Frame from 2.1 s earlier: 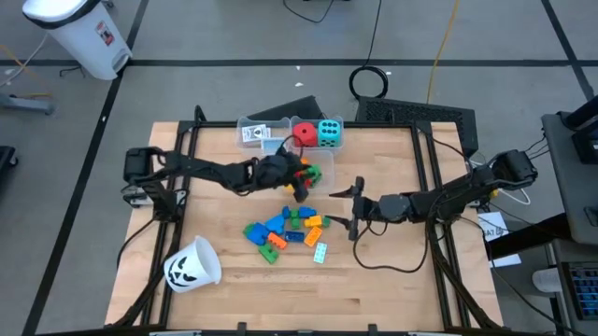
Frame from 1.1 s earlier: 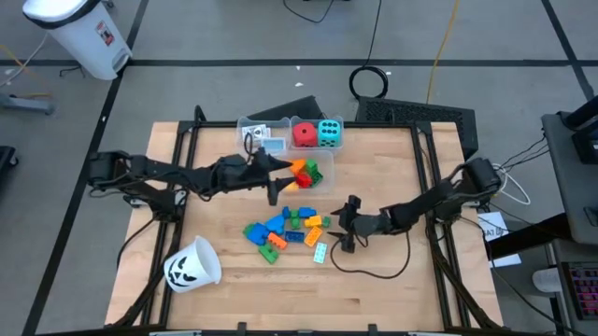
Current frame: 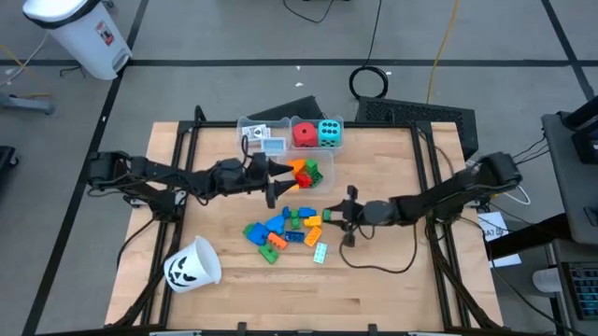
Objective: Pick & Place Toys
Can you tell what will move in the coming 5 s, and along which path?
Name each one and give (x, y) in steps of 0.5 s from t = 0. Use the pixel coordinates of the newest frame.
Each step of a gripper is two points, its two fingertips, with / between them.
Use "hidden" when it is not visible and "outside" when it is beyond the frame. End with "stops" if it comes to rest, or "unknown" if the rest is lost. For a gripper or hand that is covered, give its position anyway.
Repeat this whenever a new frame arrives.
small green block: (326, 215) (326, 203) (327, 201) (327, 206) (327, 212) (315, 199) (298, 175) (296, 170) (290, 175) stops
light turquoise brick: (320, 252) (320, 252) (320, 252) (320, 252) (320, 252) (320, 252) (320, 252) (320, 252) (320, 252) (320, 252) (339, 253)
robot's left gripper: (295, 170)/(298, 183) (312, 201)/(313, 219) (327, 199)/(330, 214) (329, 207)/(331, 221) (333, 206)/(334, 218) (322, 192)/(325, 202) (299, 159)/(303, 167) (296, 161)/(306, 176) (302, 173)/(310, 190) (304, 179)/(310, 197) (305, 178)/(312, 196)
robot's right gripper: (324, 218)/(324, 212) (324, 206)/(325, 200) (325, 208)/(325, 202) (327, 215)/(326, 209) (325, 216)/(325, 210) (333, 219)/(333, 208) (345, 212)/(345, 201) (344, 212)/(344, 201) (324, 254)/(320, 239) (324, 247)/(323, 245) (345, 249)/(345, 249)

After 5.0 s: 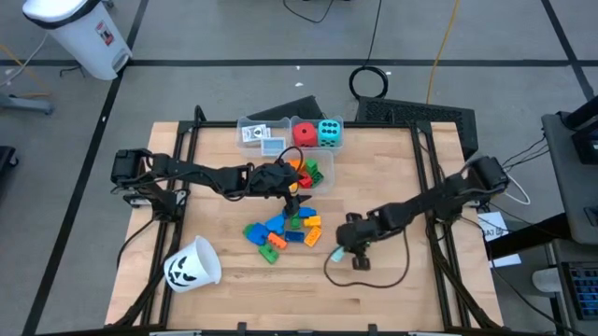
light turquoise brick: (339, 253) (346, 253) (345, 248) (339, 233) (330, 196) (326, 186) (324, 185) (317, 171) (310, 170) (303, 172) (296, 175)
robot's left gripper: (305, 178)/(312, 196) (305, 178)/(312, 196) (306, 177)/(313, 195) (313, 171)/(321, 188) (319, 177)/(326, 192) (320, 175)/(326, 187) (323, 182)/(324, 184) (316, 168)/(317, 170) (299, 170)/(300, 172) (298, 172)/(299, 174) (296, 168)/(300, 177)
robot's right gripper: (345, 249)/(345, 249) (349, 256)/(345, 246) (351, 254)/(346, 243) (344, 240)/(343, 236) (331, 192)/(332, 188) (327, 188)/(328, 184) (326, 189)/(328, 183) (338, 194)/(342, 185) (345, 188)/(349, 180) (341, 191)/(344, 183) (341, 192)/(344, 183)

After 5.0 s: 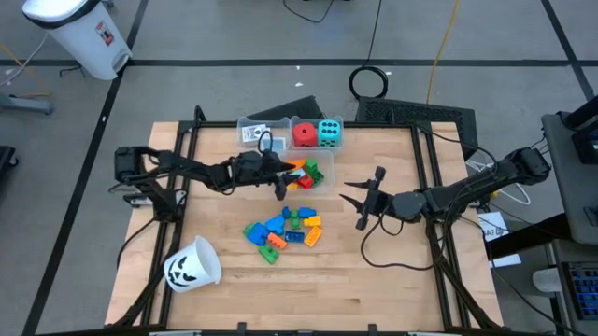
blue sloped block: (276, 224) (276, 224) (276, 224) (276, 224) (276, 223) (276, 223) (277, 222) (279, 210) (286, 197) (301, 184) (316, 171)
large blue block: (258, 234) (268, 240) (278, 245) (289, 250) stops
green rounded block: (249, 231) (258, 235) (266, 239) (275, 244) stops
green notched block: (268, 253) (275, 259) (282, 266) (290, 273) stops
orange brick: (278, 241) (287, 246) (296, 251) (306, 256) stops
dark blue brick: (294, 237) (298, 237) (302, 238) stops
robot's left gripper: (296, 168)/(300, 177) (256, 212)/(256, 224) (243, 230)/(244, 242) (274, 237)/(273, 250) (273, 219)/(275, 231) (270, 217)/(274, 232) (274, 217)/(276, 231) (276, 218)/(277, 220) (284, 194)/(284, 197) (302, 175)/(303, 178) (324, 174)/(325, 176)

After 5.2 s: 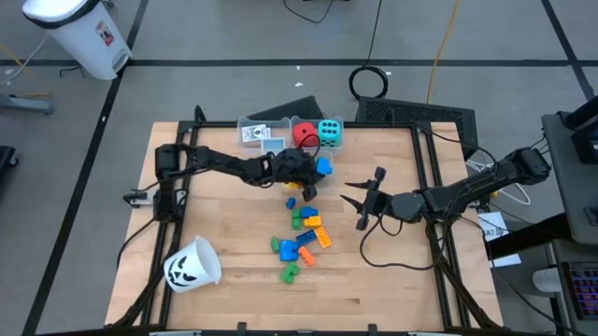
large blue block: (289, 250) (289, 250) (289, 250) (289, 250) (289, 250) (296, 250) (306, 248) stops
green rounded block: (275, 245) (275, 245) (275, 245) (275, 245) hidden hidden hidden (285, 246) (289, 232) (293, 218) (305, 193)
orange brick: (306, 256) (306, 256) (306, 256) (306, 256) (306, 256) (311, 258) (320, 262) stops
dark blue brick: (306, 238) (306, 238) (306, 238) (306, 238) (306, 238) (311, 236) (321, 232) stops
long yellow brick: (322, 237) (322, 237) (322, 237) (322, 237) (322, 237) (327, 236) (336, 232) stops
robot's left gripper: (323, 172)/(324, 175) (320, 166)/(324, 178) (300, 170)/(305, 188) (281, 218)/(281, 237) (278, 241)/(270, 259) (278, 237)/(272, 249) (276, 242)/(275, 244) (287, 238)/(285, 251) (291, 239)/(288, 257) (290, 242)/(289, 247) (304, 190)/(304, 196)

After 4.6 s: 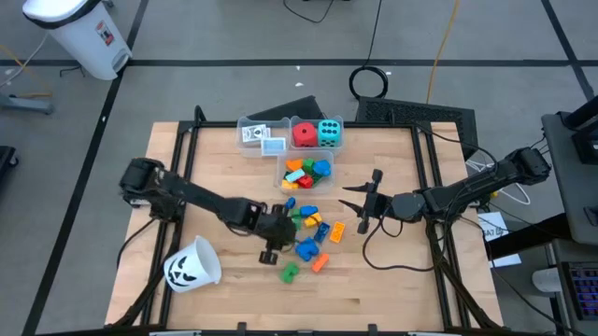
green rounded block: (294, 216) (307, 188) (320, 180) stops
long yellow brick: (336, 232) (336, 232) (336, 232) (336, 232) (336, 232) (336, 232) (337, 231) (331, 221) (324, 211) (324, 210) (318, 193)
robot's left gripper: (290, 238)/(289, 243) (309, 185)/(309, 191) (322, 180)/(322, 186) (316, 174)/(320, 188) (287, 165)/(290, 184) (285, 172)/(288, 191) (286, 172)/(289, 191) (290, 170)/(293, 187) (316, 191)/(317, 210) (321, 197)/(321, 216) (321, 202)/(320, 207)
robot's right gripper: (340, 197)/(343, 188) (340, 197)/(343, 188) (340, 197)/(343, 188) (340, 197)/(343, 188) (337, 226)/(336, 213) (338, 238)/(333, 224) (338, 238)/(335, 229) (334, 230)/(333, 227) (324, 213)/(324, 209) (323, 212)/(323, 209) (323, 210)/(323, 204)

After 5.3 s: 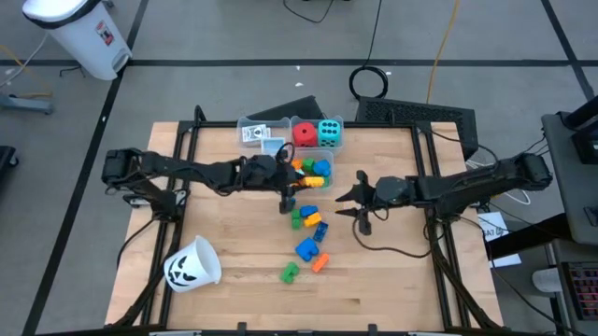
long yellow brick: (313, 181) (298, 168) (287, 167) stops
robot's left gripper: (309, 181)/(310, 186) (290, 164)/(292, 169) (288, 160)/(294, 174) stops
robot's right gripper: (336, 209)/(336, 201) (340, 208)/(339, 199) (339, 212)/(338, 203) (326, 243)/(322, 229) (337, 244)/(335, 233) (330, 240)/(327, 227) (324, 239)/(320, 227) (324, 227)/(325, 212) (315, 238)/(318, 224) (320, 242)/(322, 229) (318, 238)/(318, 231)

